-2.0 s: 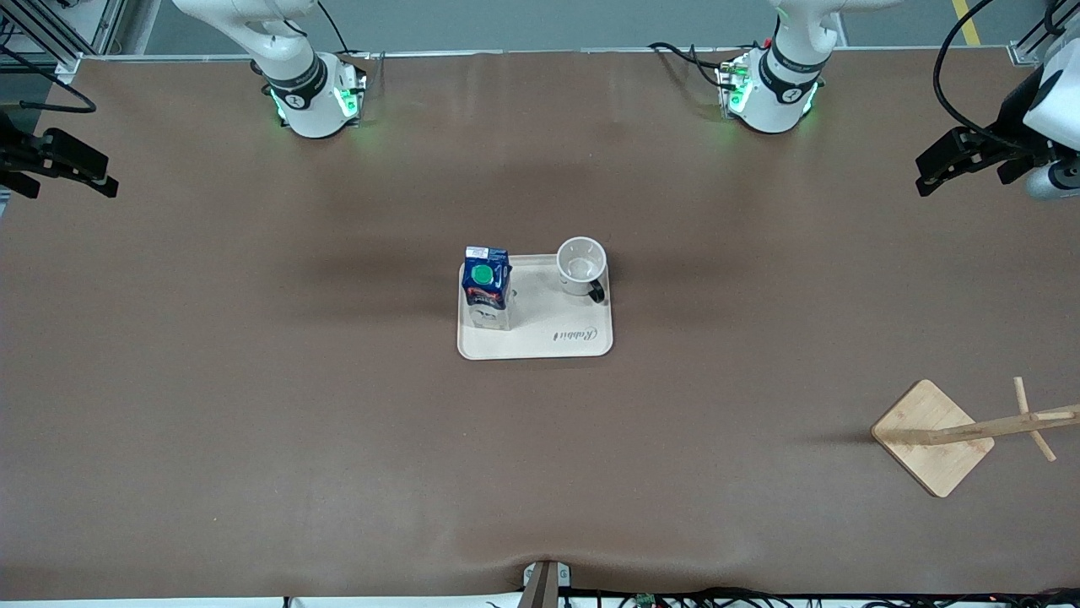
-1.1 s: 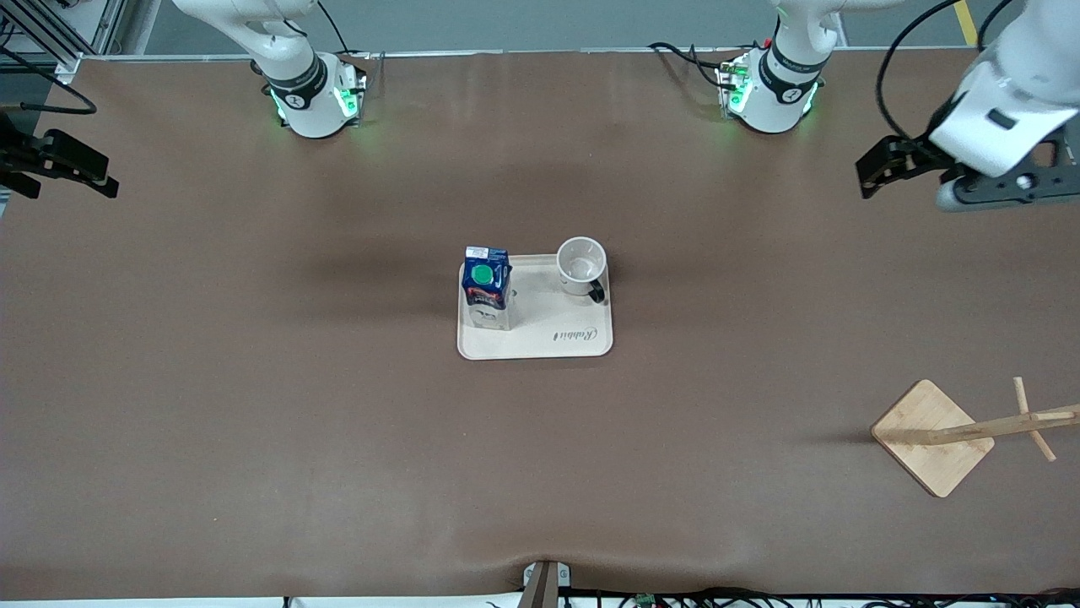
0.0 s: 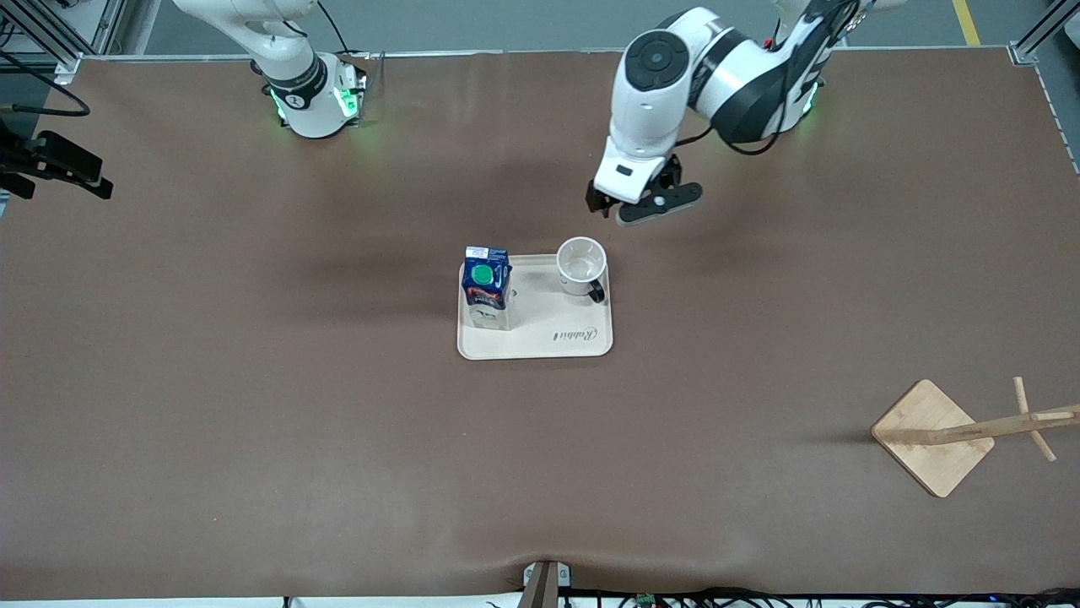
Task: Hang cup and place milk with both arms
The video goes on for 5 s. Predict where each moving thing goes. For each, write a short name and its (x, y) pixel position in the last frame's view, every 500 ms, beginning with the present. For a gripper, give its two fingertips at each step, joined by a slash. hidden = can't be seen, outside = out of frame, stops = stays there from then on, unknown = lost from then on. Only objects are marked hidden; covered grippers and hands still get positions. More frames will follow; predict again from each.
white smiley mug: (582, 267) (582, 267) (580, 271) (585, 291) (639, 336) (745, 365) (868, 360) (963, 359) (995, 368) (1008, 377) (1019, 400)
blue and white milk carton: (486, 287) (486, 287) (486, 287) (486, 287) (486, 287) (486, 287) (486, 287) (486, 287) (483, 287) (476, 287) (422, 289)
robot's left gripper: (606, 213)/(654, 197) (581, 239)/(616, 221) (587, 259)/(606, 245) (593, 272)/(595, 271) (648, 320)/(650, 318) (782, 360)/(785, 359) (904, 362)/(908, 362) (1002, 354)/(1006, 354) (1034, 368)/(1038, 368) (1042, 374)/(1045, 373) (1033, 375)/(1036, 374)
robot's right gripper: (35, 192)/(108, 192) (36, 194)/(108, 195) (41, 202)/(111, 203) (81, 227)/(144, 227) (156, 223)/(212, 221) (331, 244)/(389, 245) (432, 263)/(486, 258) (452, 274)/(503, 271) (462, 272)/(511, 270) (468, 272)/(506, 273) (406, 256)/(446, 261)

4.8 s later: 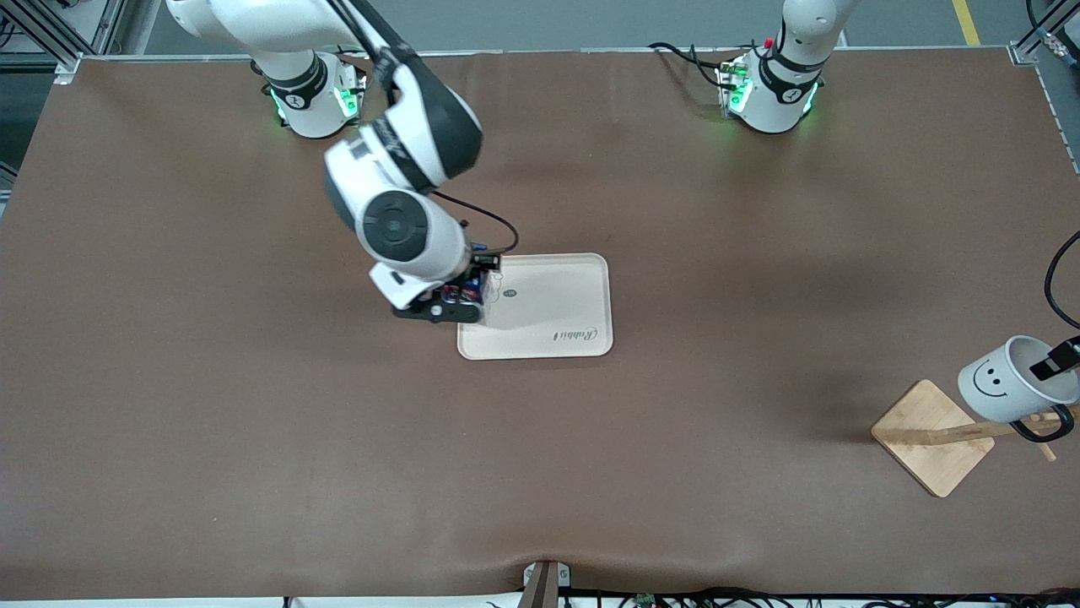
white smiley mug: (1016, 383) (1024, 429) (1023, 446) (1015, 434) (1009, 413) (1010, 415) (1010, 426) (1009, 419) (1008, 414) (1010, 416) (1011, 425)
blue and white milk carton: (472, 287) (334, 293) (246, 291) (214, 284) (222, 279) (228, 275) stops
robot's left gripper: (1038, 375)/(1041, 374) (1025, 373)/(1032, 371) (1011, 369)/(1047, 357) (968, 328)/(1025, 316) (953, 275)/(1019, 263) (940, 242)/(1012, 231) (921, 242)/(994, 231) (929, 232)/(1003, 218) (927, 219)/(1000, 209) (921, 215)/(996, 206) (917, 215)/(991, 208)
robot's right gripper: (445, 264)/(484, 266) (296, 269)/(335, 274) (198, 289)/(231, 291) (165, 268)/(196, 267) (181, 267)/(211, 266) (174, 269)/(215, 266) (142, 296)/(191, 290) (47, 337)/(118, 324) (32, 209)/(105, 194) (42, 198)/(109, 189) (34, 197)/(103, 191)

